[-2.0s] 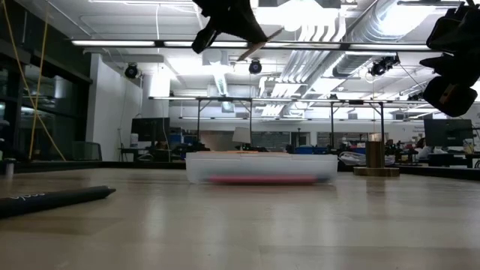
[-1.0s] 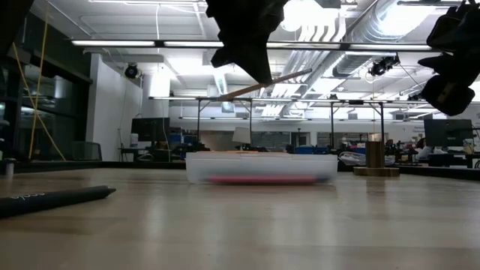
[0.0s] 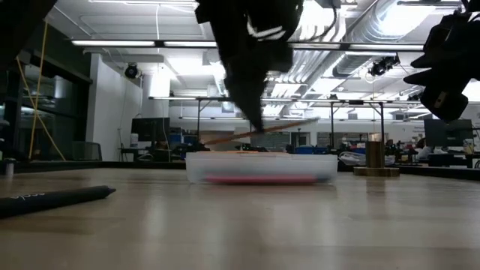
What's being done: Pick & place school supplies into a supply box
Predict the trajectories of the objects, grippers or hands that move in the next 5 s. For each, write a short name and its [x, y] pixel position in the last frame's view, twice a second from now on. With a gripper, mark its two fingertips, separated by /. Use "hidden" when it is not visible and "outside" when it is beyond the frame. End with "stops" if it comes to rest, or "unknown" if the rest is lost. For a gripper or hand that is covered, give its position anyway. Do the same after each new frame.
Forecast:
orange pencil: [259, 132] [257, 140] [257, 149] [257, 156] hidden hidden hidden hidden hidden hidden hidden
robot's left gripper: [261, 131]/[261, 131] [259, 140]/[259, 140] [262, 156]/[262, 157] [259, 157]/[259, 157] [259, 155]/[260, 156] [248, 112]/[251, 109] [196, 80]/[204, 74] [147, 45]/[161, 35] [89, 16]/[113, 5] [55, 91]/[78, 89] [15, 179]/[40, 186]
robot's right gripper: [411, 66]/[407, 76] [410, 73]/[406, 82] [410, 72]/[406, 81] [409, 71]/[405, 80] [409, 70]/[405, 80] [409, 70]/[405, 80] [410, 70]/[405, 80] [410, 70]/[406, 80] [414, 69]/[409, 79] [422, 66]/[416, 76] [423, 66]/[417, 76]

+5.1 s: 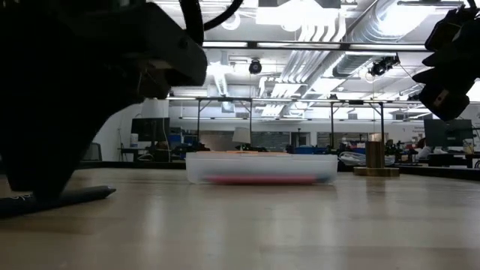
black pen: [51, 200] [57, 202] [60, 202] [61, 202] [67, 185] [78, 133] [103, 55] [163, 6] hidden hidden hidden
robot's left gripper: [20, 187]/[45, 194] [19, 222]/[43, 227] [38, 225]/[46, 227] [44, 225]/[49, 226] [57, 206]/[60, 207] [63, 163]/[66, 163] [106, 57]/[108, 55] [177, 6]/[179, 5] outside outside outside
robot's right gripper: [423, 65]/[417, 75] [422, 65]/[416, 75] [422, 65]/[416, 75] [422, 65]/[416, 75] [420, 65]/[415, 76] [420, 65]/[414, 76] [420, 65]/[414, 76] [420, 65]/[414, 75] [418, 63]/[412, 73] [412, 64]/[407, 74] [412, 63]/[407, 73]

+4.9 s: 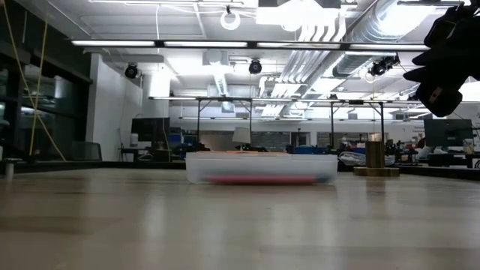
black pen: hidden hidden hidden hidden hidden [289, 26] [266, 78] [232, 118] [240, 110] [243, 118] [249, 130]
robot's left gripper: outside outside outside outside outside [296, 26]/[298, 22] [277, 76]/[278, 73] [240, 116]/[241, 114] [246, 108]/[247, 106] [247, 117]/[248, 116] [255, 130]/[256, 129]
robot's right gripper: [412, 64]/[407, 74] [412, 59]/[406, 69] [414, 58]/[407, 68] [413, 59]/[407, 68] [417, 57]/[410, 67] [418, 55]/[412, 65] [415, 56]/[409, 66] [402, 75]/[398, 83] [397, 79]/[394, 86] [394, 79]/[392, 86] [392, 82]/[391, 88]

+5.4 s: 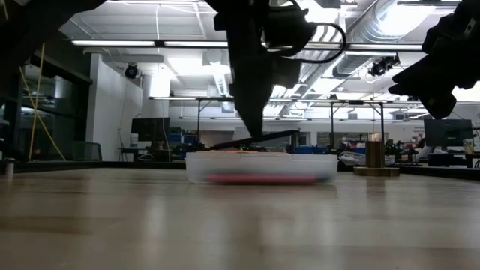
black pen: [254, 140] [258, 147] [262, 154] hidden hidden hidden hidden hidden hidden hidden hidden
robot's left gripper: [256, 141]/[256, 141] [258, 155]/[259, 154] [264, 157]/[264, 156] [263, 158]/[265, 156] [263, 130]/[266, 126] [249, 86]/[252, 81] [235, 62]/[238, 55] [238, 52]/[240, 43] [233, 25]/[234, 14] [203, 25]/[203, 10] [165, 31]/[162, 13]
robot's right gripper: [392, 81]/[390, 88] [392, 79]/[390, 87] [394, 80]/[392, 87] [394, 80]/[392, 87] [394, 79]/[392, 87] [394, 78]/[392, 86] [394, 78]/[392, 86] [394, 78]/[392, 86] [400, 69]/[397, 78] [400, 61]/[396, 70] [397, 63]/[393, 71]

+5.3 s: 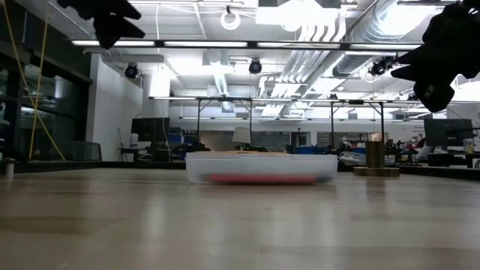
robot's left gripper: [146, 37]/[142, 18] [133, 63]/[130, 46] [127, 80]/[122, 63] [124, 78]/[116, 61] [124, 88]/[118, 71] stops
robot's right gripper: [397, 63]/[393, 71] [393, 65]/[390, 73] [395, 49]/[391, 58] [397, 41]/[392, 49] [394, 45]/[390, 54] [397, 44]/[391, 52] stops

